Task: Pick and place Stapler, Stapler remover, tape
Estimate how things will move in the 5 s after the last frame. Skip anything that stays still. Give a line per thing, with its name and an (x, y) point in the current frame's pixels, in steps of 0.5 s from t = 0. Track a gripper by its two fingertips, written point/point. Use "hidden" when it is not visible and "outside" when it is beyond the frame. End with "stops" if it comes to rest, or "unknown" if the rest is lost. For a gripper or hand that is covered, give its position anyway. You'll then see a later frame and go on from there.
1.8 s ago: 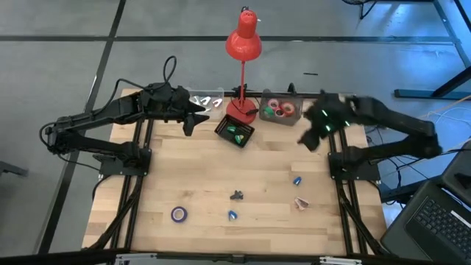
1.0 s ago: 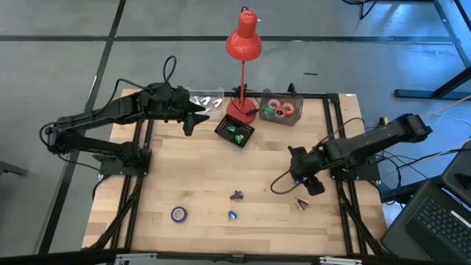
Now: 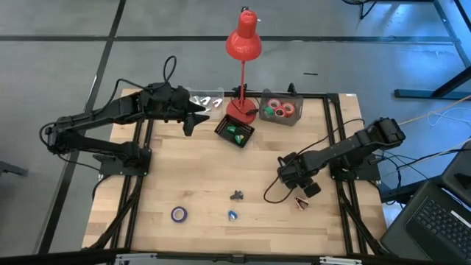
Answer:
small blue stapler: hidden hidden (240, 129) hidden hidden hidden (229, 135) stops
robot's left gripper: (205, 109)/(209, 117) (205, 110)/(209, 117) (205, 109)/(209, 117) (206, 107)/(210, 115) (206, 107)/(210, 115) (206, 107)/(210, 115) (206, 107)/(210, 115) (202, 122)/(205, 130) (214, 159)/(216, 168) (236, 185)/(237, 193) (238, 192)/(239, 199)
robot's right gripper: (301, 182)/(297, 176) (287, 179)/(286, 177) (245, 135)/(245, 133) (227, 131)/(228, 130) (230, 137)/(231, 135) (229, 140)/(232, 132) (232, 127)/(237, 117) (265, 141)/(271, 132) (275, 151)/(282, 142) (280, 151)/(286, 142) (283, 148)/(289, 139)

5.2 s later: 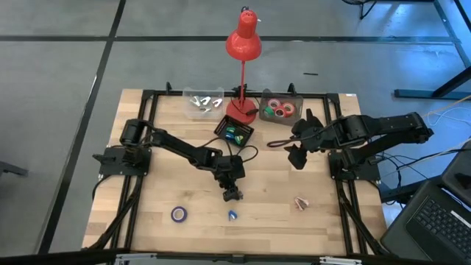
dark gray staple remover: (236, 195) (231, 187) hidden hidden hidden (195, 110) stops
robot's left gripper: (237, 193)/(238, 199) (237, 193)/(237, 193) (213, 127)/(213, 127) (196, 101)/(196, 102) (195, 110)/(195, 111) (195, 103)/(199, 107) (196, 108)/(201, 114) (179, 164)/(183, 175) (171, 190)/(178, 199) (172, 203)/(178, 213) (176, 206)/(179, 213)
robot's right gripper: (285, 149)/(291, 139) (289, 148)/(294, 138) (288, 144)/(294, 133) (288, 138)/(295, 129) (288, 132)/(296, 124) (288, 132)/(296, 124) (290, 135)/(297, 126) (289, 135)/(296, 125) (289, 136)/(296, 126) stops

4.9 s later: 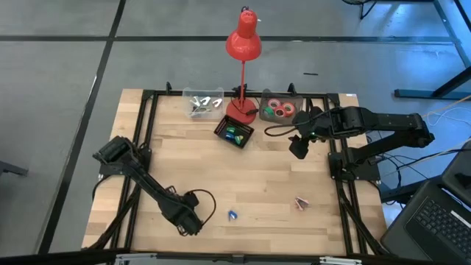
purple tape roll: hidden (204, 193) (252, 136) (270, 124) (279, 124) (282, 122) (288, 119) hidden hidden hidden hidden
robot's left gripper: (174, 205)/(179, 214) (198, 189)/(199, 190) (249, 133)/(249, 134) (270, 119)/(270, 121) (280, 119)/(280, 120) (279, 117)/(279, 122) (237, 112)/(242, 120) (218, 102)/(224, 110) (218, 101)/(223, 109) stops
robot's right gripper: (289, 139)/(295, 129) (287, 141)/(292, 131) (280, 145)/(281, 134) (276, 138)/(277, 127) (273, 134)/(274, 129) (274, 131)/(275, 129) (296, 124)/(297, 123) (291, 110)/(292, 109) (288, 112)/(289, 111) (285, 114)/(287, 112) (283, 108)/(289, 102)

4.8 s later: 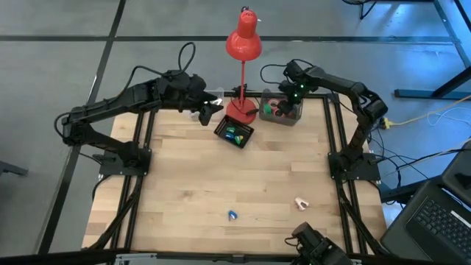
pink staple remover: (301, 203) (301, 203) (301, 203) (301, 203) (299, 205) (298, 206) (283, 184) (270, 161) (266, 153) (259, 151) (254, 151)
robot's left gripper: (217, 99)/(223, 108) (217, 98)/(223, 106) (217, 95)/(223, 103) (218, 97)/(225, 104) (218, 97)/(225, 105) (219, 98)/(225, 106) (222, 105)/(228, 112) (250, 145)/(249, 153) (255, 154)/(253, 160) (256, 156)/(254, 162) (253, 158)/(253, 159)
robot's right gripper: (282, 111)/(288, 106) (288, 104)/(294, 98) (311, 146)/(317, 140) (313, 191)/(319, 185) (304, 201)/(310, 196) (303, 203)/(304, 202) (286, 192)/(286, 192) (277, 152)/(277, 152) (271, 153)/(271, 153) (262, 148)/(262, 148) (260, 149)/(260, 149)

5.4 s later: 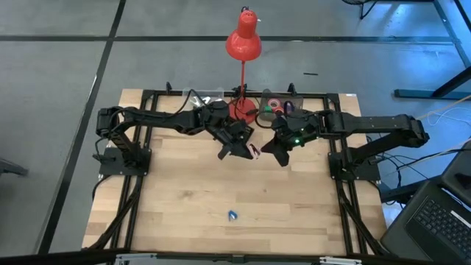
pink staple remover: (253, 151) hidden hidden hidden (214, 105) stops
robot's left gripper: (253, 158)/(253, 158) (230, 131)/(230, 131) (198, 105)/(198, 105) (209, 108)/(209, 108) (210, 106)/(211, 109) (198, 101)/(202, 107) (194, 143)/(199, 147) (214, 194)/(216, 199) (230, 198)/(224, 206) (234, 208)/(226, 213) (237, 209)/(229, 214)
robot's right gripper: (261, 150)/(261, 149) (288, 149)/(290, 145) (287, 139)/(290, 136) (288, 137)/(290, 134) (288, 136)/(290, 133) (289, 138)/(292, 134) (274, 151)/(275, 147) (276, 167)/(276, 163) (278, 166)/(279, 162) stops

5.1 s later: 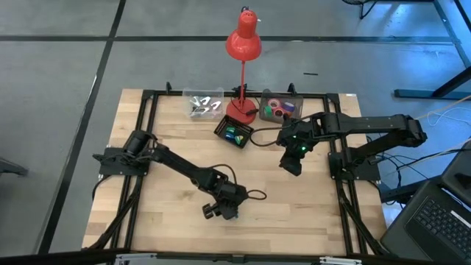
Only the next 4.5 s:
small blue stapler: (233, 215) hidden hidden (231, 127) (231, 130) stops
robot's left gripper: (236, 211)/(228, 215) (239, 212)/(232, 216) (236, 190)/(234, 191) (231, 127)/(230, 129) (229, 125)/(228, 133) (231, 85)/(236, 94) (177, 58)/(180, 64) stops
robot's right gripper: (280, 167)/(281, 163) (280, 167)/(281, 163) (280, 167)/(281, 163) (278, 165)/(279, 161) (278, 164)/(279, 160) (288, 141)/(288, 137) (317, 136)/(317, 135) (322, 148)/(322, 148) (322, 141)/(321, 141) (309, 135)/(309, 135)

